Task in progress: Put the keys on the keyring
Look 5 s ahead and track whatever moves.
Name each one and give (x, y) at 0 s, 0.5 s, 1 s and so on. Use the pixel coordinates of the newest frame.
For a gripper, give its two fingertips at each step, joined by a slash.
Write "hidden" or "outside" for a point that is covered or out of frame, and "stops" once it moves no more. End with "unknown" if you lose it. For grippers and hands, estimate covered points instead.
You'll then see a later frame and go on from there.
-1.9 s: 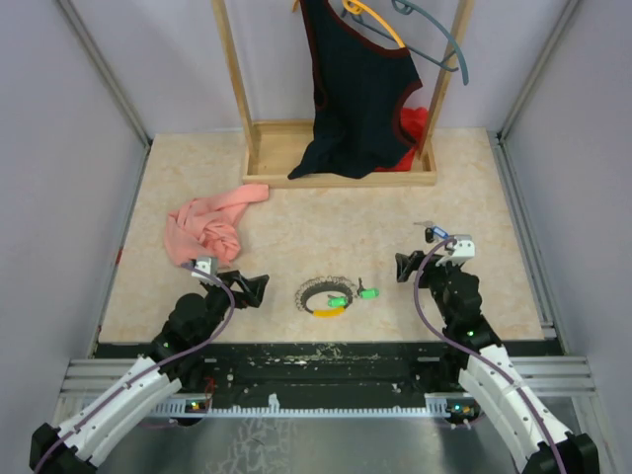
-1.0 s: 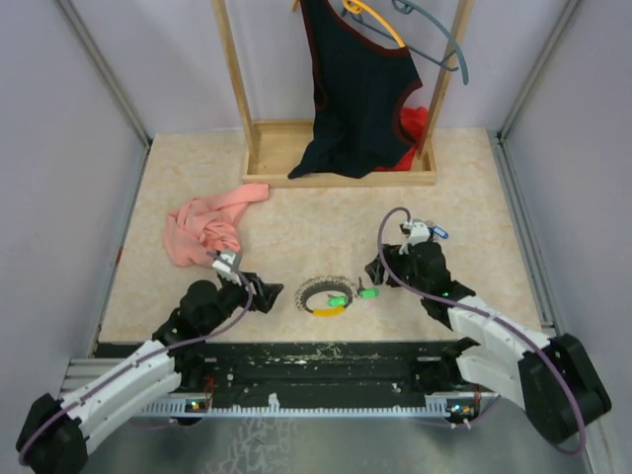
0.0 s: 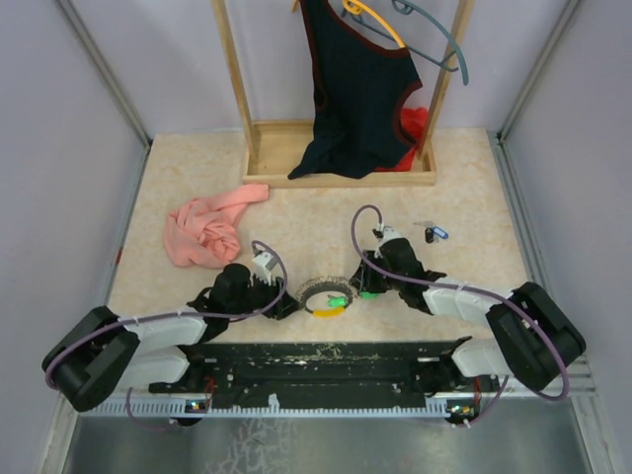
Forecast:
large keyring with yellow grip: (325, 296) (322, 297) (322, 289) (323, 284) (323, 283) (319, 279) (316, 276) (315, 274) (313, 274) hidden hidden
key with green tag: (366, 291) (363, 292) (352, 283) (343, 275) (340, 272) hidden hidden (329, 265) (326, 266) hidden hidden
robot's left gripper: (292, 300)/(302, 305) (295, 300)/(305, 305) (286, 271)/(303, 283) (304, 264)/(314, 279) (314, 271)/(318, 283) (315, 278)/(315, 278) (309, 276)/(309, 276) (307, 276)/(307, 276) (303, 274)/(303, 274) (309, 276)/(309, 276) (303, 268)/(307, 278)
robot's right gripper: (350, 281)/(357, 281) (342, 284)/(343, 284) (336, 268)/(337, 267) (331, 260)/(331, 260) (327, 257)/(328, 257) (324, 255)/(326, 253) (331, 243)/(341, 232) (330, 260)/(341, 252) (327, 278)/(339, 267) (319, 274)/(325, 264) (322, 268)/(322, 267)

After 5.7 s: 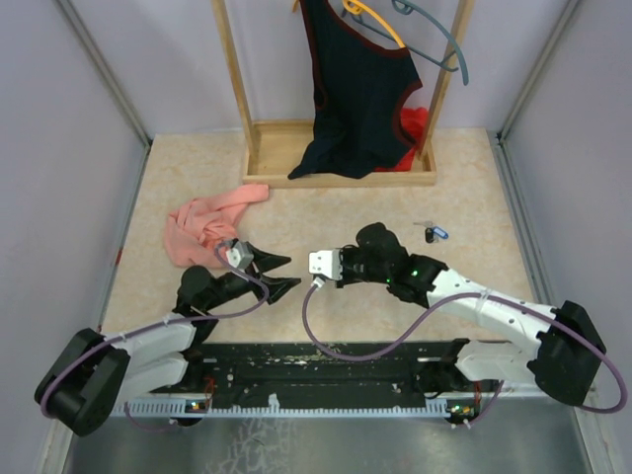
large keyring with yellow grip: hidden hidden hidden hidden (329, 269) (326, 276) (323, 283) (321, 282) (320, 281) (317, 269) (314, 264)
key with green tag: hidden hidden hidden hidden hidden hidden hidden hidden (315, 278) (308, 265) (303, 259)
robot's left gripper: (291, 259)/(300, 277) (295, 263)/(303, 281) (295, 260)/(304, 278) (297, 258)/(305, 270) (290, 253)/(301, 268) (300, 269)/(305, 292) (308, 280)/(309, 294) (309, 277)/(311, 293) (311, 286)/(311, 286) (306, 273)/(306, 273) (301, 263)/(301, 263)
robot's right gripper: (329, 260)/(330, 259) (327, 262)/(327, 261) (317, 275)/(317, 274) (318, 273)/(318, 271) (329, 257)/(329, 255) (321, 272)/(321, 271) (317, 285)/(316, 283) (316, 283)/(316, 281) (317, 281)/(317, 276) (322, 274)/(326, 257) (308, 289)/(316, 269)

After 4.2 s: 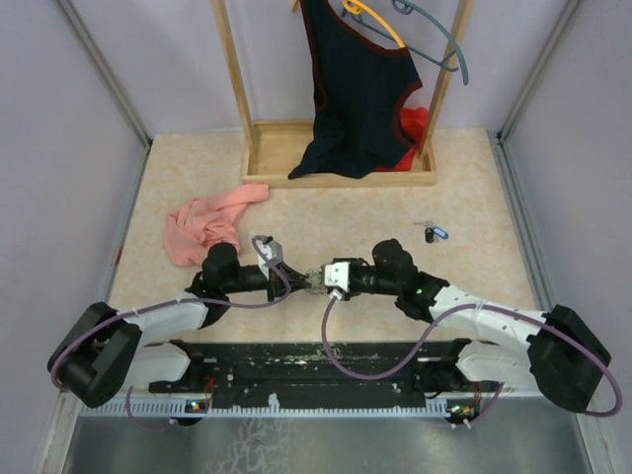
large keyring with yellow grip: (320, 280) (315, 264) (313, 264) (313, 264) (316, 266) (318, 269) stops
key with green tag: (315, 278) (304, 259) (302, 259) (302, 259) (305, 262) (309, 265) (314, 267) stops
robot's left gripper: (311, 283)/(311, 283) (301, 263)/(301, 263) (300, 268)/(300, 268) (302, 268)/(302, 268) (305, 270)/(305, 270) (293, 263)/(301, 266) (284, 258)/(297, 273) (292, 271)/(298, 284) (297, 274)/(301, 284) (304, 273)/(307, 284) (304, 273)/(306, 278)
robot's right gripper: (320, 281)/(321, 267) (315, 283)/(321, 264) (303, 284)/(312, 264) (296, 288)/(306, 265) (298, 281)/(303, 270) (302, 285)/(306, 276) (306, 284)/(309, 274) stops

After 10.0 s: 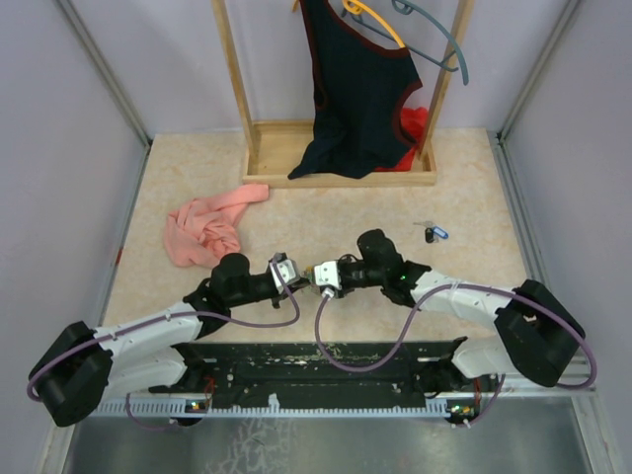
large keyring with yellow grip: (317, 278) (316, 279) (314, 280) (307, 277) (304, 282) (301, 286) (300, 290) stops
key with green tag: (309, 276) (308, 276) (307, 275) (302, 272) (301, 274) (299, 277) (297, 283) (297, 286) (299, 286) (301, 284) (304, 283)
robot's left gripper: (310, 282)/(310, 282) (309, 279)/(310, 281) (291, 273)/(295, 281) (297, 271)/(300, 277) (300, 275)/(303, 280) (299, 273)/(301, 278) (291, 269)/(295, 277) (294, 276)/(296, 285) (298, 278)/(299, 281) (301, 278)/(301, 278) (302, 277)/(302, 277)
robot's right gripper: (314, 282)/(313, 274) (311, 278)/(311, 277) (311, 271)/(311, 270) (309, 265)/(309, 265) (303, 272)/(304, 271) (301, 270)/(301, 269) (301, 280)/(301, 279) (301, 281)/(301, 280) (301, 281)/(301, 280) (304, 280)/(304, 277) (308, 279)/(308, 269)

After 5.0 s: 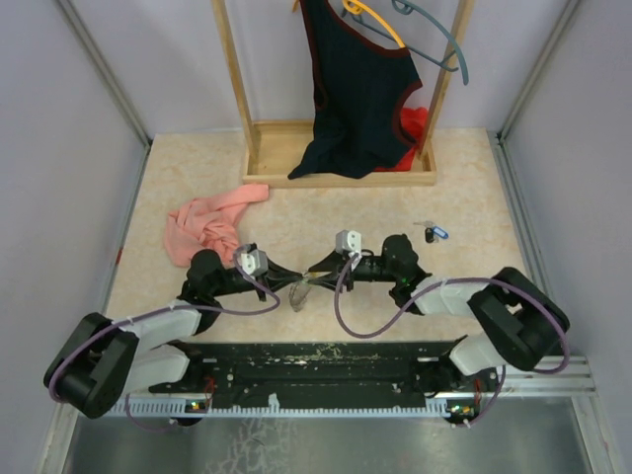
robot's left gripper: (302, 277)/(302, 277) (303, 277)/(303, 277) (303, 277)/(303, 277) (303, 277)/(303, 277) (295, 276)/(298, 285) (291, 275)/(293, 281) (294, 277)/(296, 282) (297, 283)/(298, 289) (292, 280)/(294, 289) stops
robot's right gripper: (308, 279)/(309, 269) (313, 281)/(313, 274) (305, 281)/(305, 276) (304, 279)/(304, 278) (299, 274)/(299, 274) (301, 278)/(301, 277) stops

